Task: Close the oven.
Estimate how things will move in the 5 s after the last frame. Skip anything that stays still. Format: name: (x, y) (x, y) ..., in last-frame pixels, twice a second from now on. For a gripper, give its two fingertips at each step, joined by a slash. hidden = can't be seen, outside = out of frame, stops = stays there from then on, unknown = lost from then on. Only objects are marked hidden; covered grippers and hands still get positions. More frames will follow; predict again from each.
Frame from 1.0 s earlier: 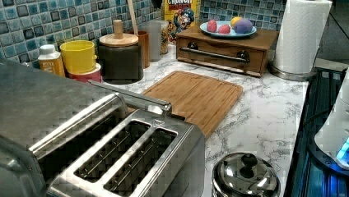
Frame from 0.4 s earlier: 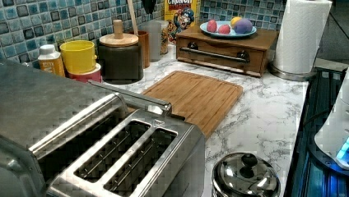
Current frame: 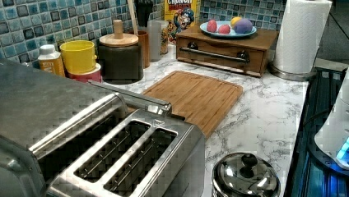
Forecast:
toaster oven door with metal handle: (121, 107) (121, 107) (121, 107) (121, 107) (121, 107) (121, 107) (121, 107) (121, 107) (121, 106) (119, 104) (112, 97)
black robot gripper: (145, 28)/(142, 26) (147, 51)/(148, 49) (144, 68)/(146, 66) (143, 85)/(145, 83) (145, 99)/(148, 97) (140, 99)/(143, 97) (135, 97)/(137, 95) (131, 96)/(134, 94) (130, 97)/(133, 95) (130, 92)/(133, 90) (116, 82)/(118, 79)

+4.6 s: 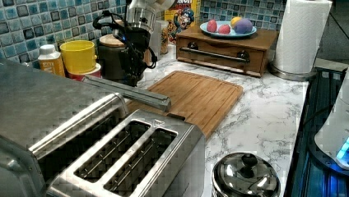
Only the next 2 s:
toaster oven door with metal handle: (119, 103) (110, 95) (99, 88) (85, 84) (82, 83)
black robot gripper: (130, 91)/(133, 89) (112, 79)/(115, 77) (92, 73)/(95, 71) (71, 75)/(74, 73) (59, 48)/(63, 46)

